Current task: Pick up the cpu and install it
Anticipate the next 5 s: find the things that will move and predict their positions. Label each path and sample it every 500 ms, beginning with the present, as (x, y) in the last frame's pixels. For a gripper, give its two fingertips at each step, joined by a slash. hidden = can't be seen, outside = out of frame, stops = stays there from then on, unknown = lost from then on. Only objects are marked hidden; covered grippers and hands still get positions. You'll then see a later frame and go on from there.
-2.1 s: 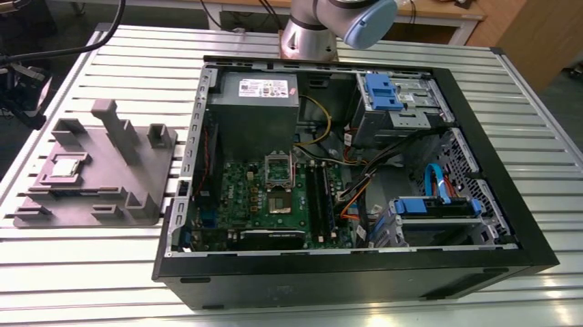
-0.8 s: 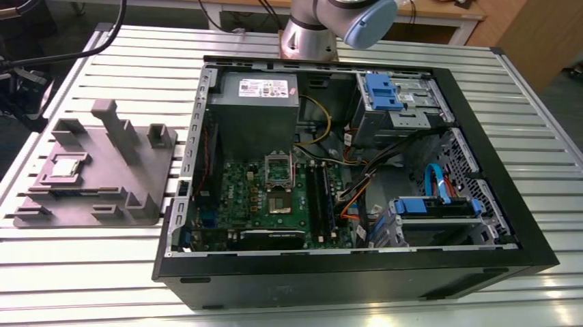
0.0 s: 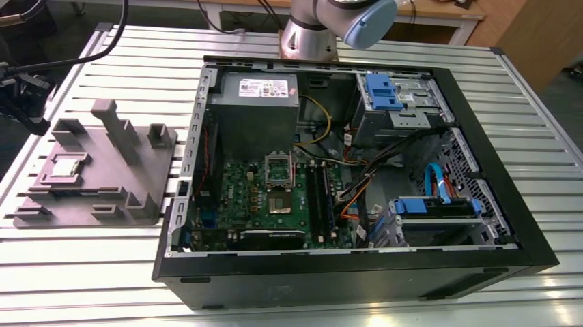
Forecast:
gripper: (46, 138)/(46, 138) (48, 140)/(47, 140) (49, 142)/(49, 142) (52, 145)/(52, 145) (54, 148)/(54, 148) (53, 151)/(52, 151) (53, 154)/(53, 154) (57, 162)/(57, 162) (60, 166)/(59, 166) stops

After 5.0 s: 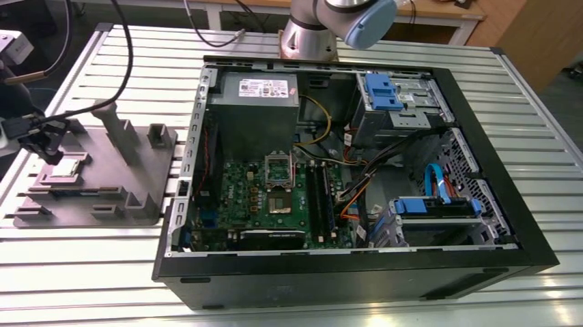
gripper: (60, 168)/(60, 168) (60, 169)/(60, 169) (60, 169)/(60, 169) (60, 169)/(60, 169) (62, 169)/(62, 169) (63, 170)/(63, 170) (65, 170)/(65, 170) (65, 170)/(65, 170) (66, 170)/(63, 170) (72, 170)/(58, 169) (77, 169)/(51, 168)

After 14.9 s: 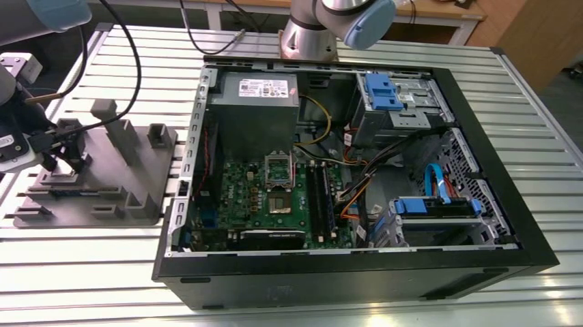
silver square CPU: (66, 168) (63, 165) (61, 162) (58, 159) (54, 156) (50, 152) (46, 147) (42, 143) (37, 137) (30, 129) (22, 121)
gripper: (82, 174)/(60, 174) (80, 172)/(58, 173) (78, 169)/(55, 169) (75, 166)/(52, 167) (72, 163)/(49, 164) (69, 160)/(46, 160) (65, 155)/(41, 156) (60, 150)/(36, 150) (56, 144)/(30, 145) (50, 138)/(23, 138) (43, 130)/(16, 130)

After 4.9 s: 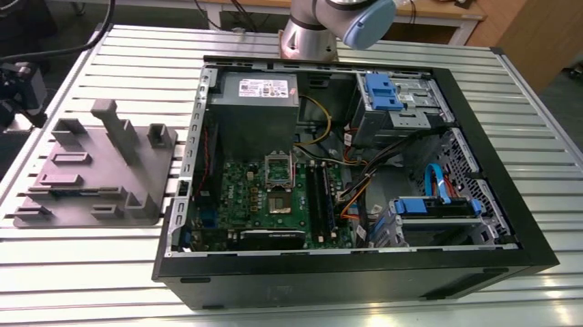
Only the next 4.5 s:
silver square CPU: (24, 123) (16, 114) (8, 105) hidden hidden hidden hidden hidden hidden (4, 87)
gripper: (44, 132)/(17, 132) (36, 123)/(8, 123) (28, 113)/outside (19, 104)/outside (13, 96)/outside (12, 96)/outside (12, 96)/outside (18, 96)/outside (26, 96)/outside (34, 96)/(4, 96)

